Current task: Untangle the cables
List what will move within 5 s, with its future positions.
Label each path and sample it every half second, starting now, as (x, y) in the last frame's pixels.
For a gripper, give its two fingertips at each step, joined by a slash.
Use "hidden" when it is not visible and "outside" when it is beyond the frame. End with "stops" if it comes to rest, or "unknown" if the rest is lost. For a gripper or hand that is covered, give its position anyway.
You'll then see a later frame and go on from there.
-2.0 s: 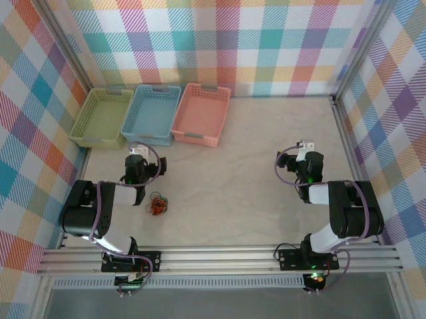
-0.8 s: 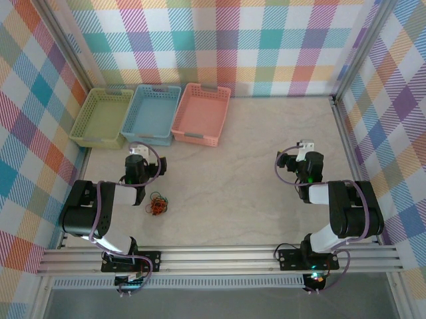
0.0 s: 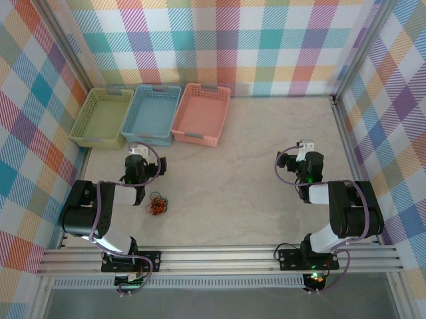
green basket: (102, 118) (102, 118) (102, 118) (102, 118) (102, 118) (109, 119) (129, 121) (155, 123) (159, 123) stops
blue basket: (152, 114) (152, 114) (152, 114) (152, 114) (152, 114) (158, 115) (178, 119) (204, 120) (208, 121) stops
pink basket: (202, 114) (202, 114) (202, 114) (202, 114) (202, 114) (206, 113) (225, 112) (250, 112) (254, 112) stops
robot's left gripper: (138, 158)/(160, 158) (137, 145)/(162, 145) (128, 106)/(150, 97) (111, 120)/(128, 109) (120, 125)/(133, 114) (129, 126)/(140, 116) (154, 124)/(160, 121) (177, 126)/(180, 125) (182, 127)/(192, 124) (171, 124)/(185, 121) (146, 181)/(160, 174)
robot's right gripper: (282, 151)/(304, 152) (281, 143)/(303, 142) (256, 152)/(274, 150) (246, 159)/(263, 155) (243, 157)/(261, 154) stops

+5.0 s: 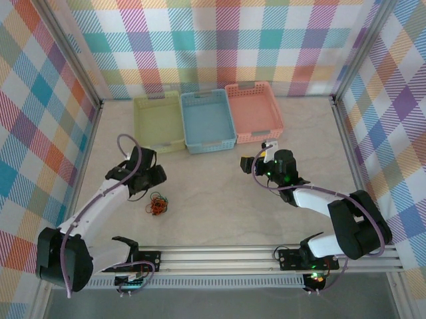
green cable: (159, 201) (159, 201) (185, 218) (199, 217) (199, 217) (204, 217) (228, 206) (224, 199) (220, 194) (217, 189) (212, 185)
orange and black cable tangle: (157, 205) (157, 205) (180, 217) (194, 217) (194, 217) (200, 217) (223, 203) (218, 194) (214, 188) (210, 182) (205, 177)
robot's left gripper: (145, 181)/(160, 175) (150, 201)/(165, 194) (183, 207)/(191, 205) (217, 192)/(225, 192) (177, 202)/(194, 200) (190, 216)/(202, 215) (222, 196)/(228, 196) (215, 191)/(217, 191) (211, 187)/(213, 187) (207, 181)/(209, 181) (201, 177)/(203, 177)
robot's right gripper: (242, 157)/(260, 153) (242, 157)/(259, 154) (242, 158)/(259, 154) (242, 158)/(259, 155) (242, 158)/(259, 155) (242, 158)/(259, 154) (242, 158)/(260, 154) (241, 159)/(259, 156) (235, 162)/(249, 156) (226, 174)/(235, 163) (221, 179)/(228, 168)

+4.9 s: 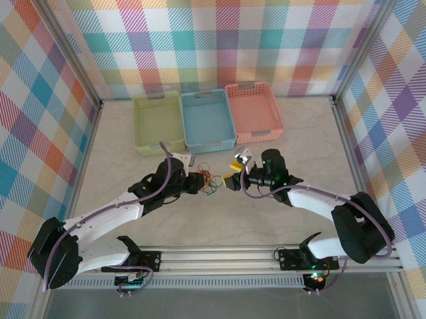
green cable: (212, 185) (212, 184) (212, 183) (212, 180) (213, 178) (217, 171) (219, 166) (223, 161) (236, 156) stops
orange and black cable tangle: (205, 177) (205, 177) (204, 176) (205, 176) (204, 175) (203, 172) (200, 171) (197, 170) (194, 172) (205, 183) (216, 194)
robot's left gripper: (202, 177)/(204, 177) (201, 177)/(203, 177) (201, 176)/(203, 176) (200, 176)/(202, 177) (200, 176)/(202, 176) (198, 174)/(200, 174) (193, 174)/(195, 174) (188, 173)/(190, 173) (187, 173)/(189, 173) (204, 183)/(208, 183) (204, 189)/(215, 189)
robot's right gripper: (222, 177)/(230, 167) (219, 179)/(226, 169) (216, 179)/(225, 169) (220, 172)/(231, 163) (224, 166)/(238, 158) (239, 163)/(253, 158) (244, 162)/(257, 159) (249, 160)/(260, 158) (255, 160)/(264, 159) (254, 162)/(265, 161) (252, 166)/(264, 165)

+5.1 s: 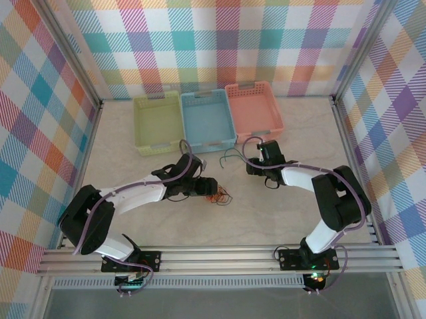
green cable: (234, 158) (235, 158) (235, 157) (230, 157) (218, 161) (217, 163) (216, 164) (216, 157) (217, 149) (219, 149) (223, 150)
robot's left gripper: (202, 188)/(215, 188) (190, 179)/(205, 178) (188, 178)/(203, 177) (187, 174)/(202, 174) (191, 166)/(206, 167) (201, 169)/(211, 171) (204, 171)/(205, 171) (201, 169)/(201, 169) (203, 157)/(204, 157) (205, 156)/(206, 156) (209, 157)/(210, 157)
robot's right gripper: (250, 165)/(263, 165) (250, 162)/(260, 163) (252, 161)/(253, 161) (246, 158)/(246, 158) (235, 165)/(235, 165) (232, 167)/(233, 167) (233, 166)/(234, 166) (229, 169)/(239, 161) (224, 173)/(234, 160) (220, 179)/(226, 167) (218, 181)/(222, 171)

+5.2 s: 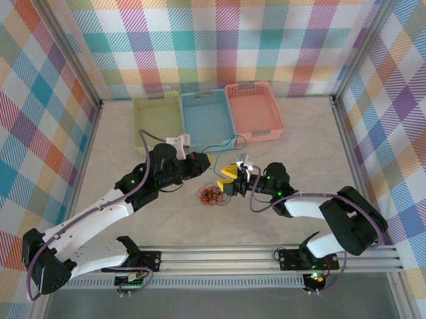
green cable: (225, 150) (225, 152) (226, 152) (226, 153) (214, 157) (195, 165) (199, 177) (200, 187) (212, 179) (214, 180) (210, 180)
robot's left gripper: (211, 159)/(211, 159) (212, 162)/(213, 162) (212, 162)/(213, 162) (213, 163)/(214, 163) (188, 159)/(189, 159) (148, 179)/(149, 179) (158, 182)/(158, 182) (175, 167)/(176, 167) (182, 168)/(183, 168) stops
robot's right gripper: (218, 181)/(222, 171) (218, 178)/(220, 173) (218, 179)/(220, 173) (219, 176)/(219, 176) (227, 165)/(228, 165) (253, 153)/(253, 153) (255, 155)/(264, 155) (232, 164)/(242, 153) (214, 173)/(220, 160) (217, 161)/(228, 150) (218, 172)/(227, 156)

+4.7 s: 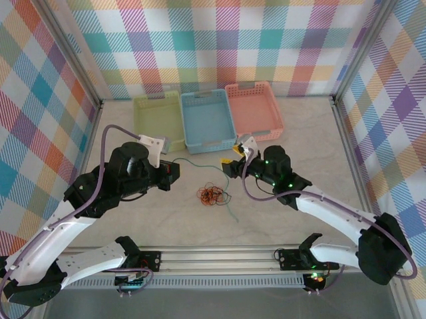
green cable: (214, 179) (209, 180) (212, 177) (212, 168) (211, 158) (220, 146) (235, 131) (251, 116) (254, 113) stops
robot's left gripper: (180, 166)/(181, 166) (181, 166)/(181, 166) (183, 165)/(184, 165) (187, 177)/(187, 178) (200, 186)/(200, 187) (182, 186)/(199, 188) (168, 191)/(185, 193) (163, 190)/(180, 191) (165, 190)/(181, 192) (191, 168)/(207, 169) (198, 176)/(211, 178)
robot's right gripper: (221, 160)/(232, 149) (217, 176)/(224, 159) (216, 171)/(218, 168) (225, 152)/(226, 152) (222, 136)/(223, 136) (242, 108)/(243, 108) (269, 88)/(270, 88) (266, 99)/(268, 100) (264, 107)/(272, 112) (234, 138)/(243, 137) (221, 170)/(226, 166)

